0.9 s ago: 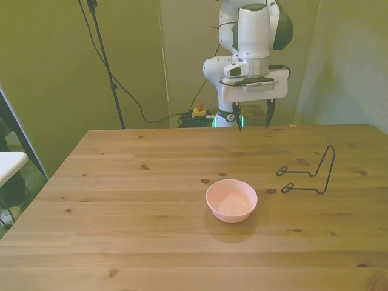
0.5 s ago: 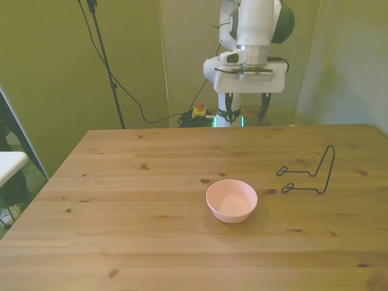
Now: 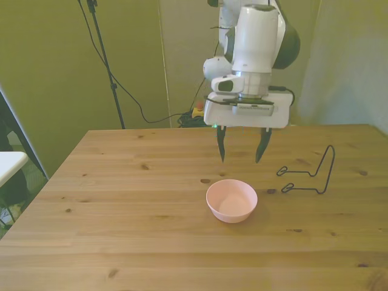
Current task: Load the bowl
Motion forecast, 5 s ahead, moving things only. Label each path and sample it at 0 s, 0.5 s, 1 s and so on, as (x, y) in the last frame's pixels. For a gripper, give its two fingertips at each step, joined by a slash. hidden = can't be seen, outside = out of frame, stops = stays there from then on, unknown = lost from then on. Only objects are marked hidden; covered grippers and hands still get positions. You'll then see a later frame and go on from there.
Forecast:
pink bowl: (232, 201) (232, 201) (232, 201) (232, 201) (228, 200) (221, 198) (250, 171) (263, 152) (282, 147) (295, 144) (302, 148)
gripper: (225, 158)/(255, 159) (230, 184)/(262, 187) (232, 198)/(263, 201) (232, 198)/(260, 201) (237, 199)/(252, 200) (242, 199)/(244, 199) (269, 172)/(269, 172) (283, 145)/(283, 145) (301, 136)/(301, 136) (310, 130)/(310, 130) (316, 132)/(316, 132)

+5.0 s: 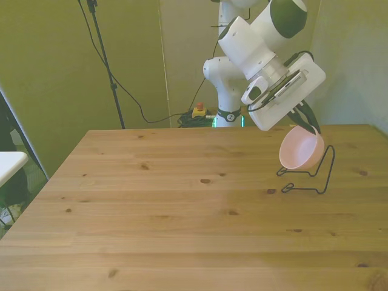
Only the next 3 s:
pink bowl: (302, 147) (303, 153) (307, 157) (310, 160) (308, 162) (308, 165) (307, 167)
gripper: (315, 132)/(315, 132) (315, 137)/(315, 137) (318, 139)/(318, 139) (319, 142)/(319, 142) (317, 144)/(317, 144) (317, 148)/(317, 148) (316, 151)/(319, 147)

